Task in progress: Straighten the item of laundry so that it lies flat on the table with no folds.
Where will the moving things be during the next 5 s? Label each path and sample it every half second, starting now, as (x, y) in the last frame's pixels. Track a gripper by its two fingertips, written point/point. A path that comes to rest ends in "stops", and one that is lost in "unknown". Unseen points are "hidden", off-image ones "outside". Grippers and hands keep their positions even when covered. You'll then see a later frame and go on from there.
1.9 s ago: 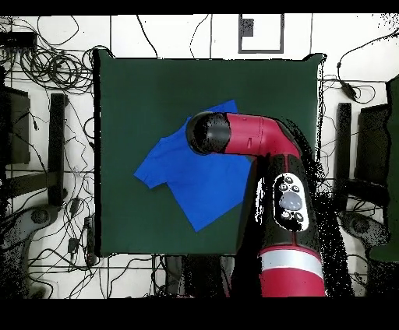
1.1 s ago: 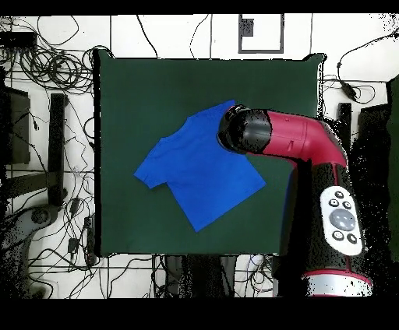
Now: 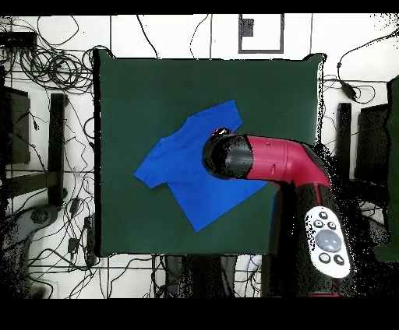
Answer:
gripper: (227, 138)/(238, 146) (213, 141)/(224, 149) (199, 138)/(211, 146) (195, 141)/(206, 148) (183, 147)/(195, 153) (178, 151)/(190, 157) (174, 150)/(185, 156) (170, 152)/(181, 159) (168, 154)/(179, 161) (167, 154)/(178, 161) (166, 159)/(177, 165)

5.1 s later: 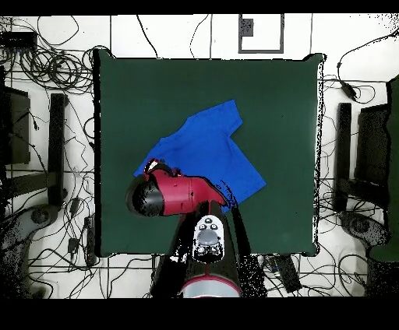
gripper: (166, 160)/(177, 166) (164, 168)/(175, 174) (167, 171)/(177, 177) (169, 175)/(179, 181) (169, 177)/(179, 183) (169, 176)/(179, 182) (169, 176)/(179, 181) (172, 173)/(182, 179) (177, 165)/(186, 171) (177, 162)/(187, 169) (173, 165)/(183, 172)

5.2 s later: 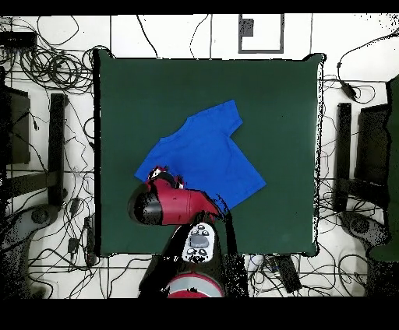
gripper: (169, 167)/(179, 174) (165, 171)/(175, 177) (163, 177)/(173, 183) (161, 179)/(171, 185) stops

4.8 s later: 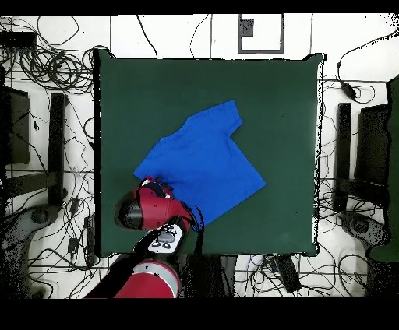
gripper: (161, 179)/(170, 185) (160, 178)/(169, 185) (160, 177)/(169, 184) (158, 176)/(166, 183) (151, 174)/(159, 181) (147, 170)/(156, 178) (146, 173)/(156, 180) (146, 178)/(155, 185) (146, 180)/(155, 187) (146, 179)/(155, 187) (143, 183)/(152, 190)

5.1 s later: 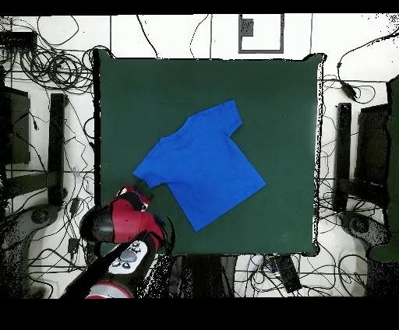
gripper: (141, 185)/(150, 192) (138, 197)/(147, 204) (143, 197)/(152, 205) (149, 192)/(157, 200) (145, 184)/(154, 193) (146, 161)/(155, 170) (151, 147)/(160, 156) (153, 149)/(162, 158) (155, 154)/(164, 163) (159, 155)/(168, 164) (159, 160)/(168, 169)

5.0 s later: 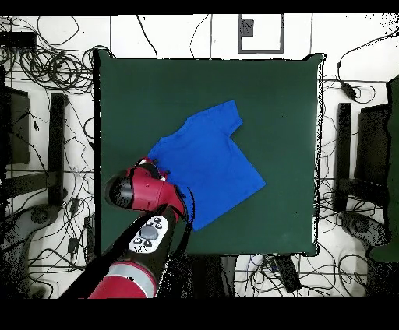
gripper: (159, 161)/(168, 169) (158, 162)/(166, 169) (158, 161)/(166, 169) (158, 161)/(166, 169) (155, 159)/(164, 167) (149, 153)/(157, 162) (154, 149)/(163, 158) (174, 143)/(182, 154) (175, 141)/(183, 152) (189, 134)/(197, 145) (206, 126)/(213, 137)

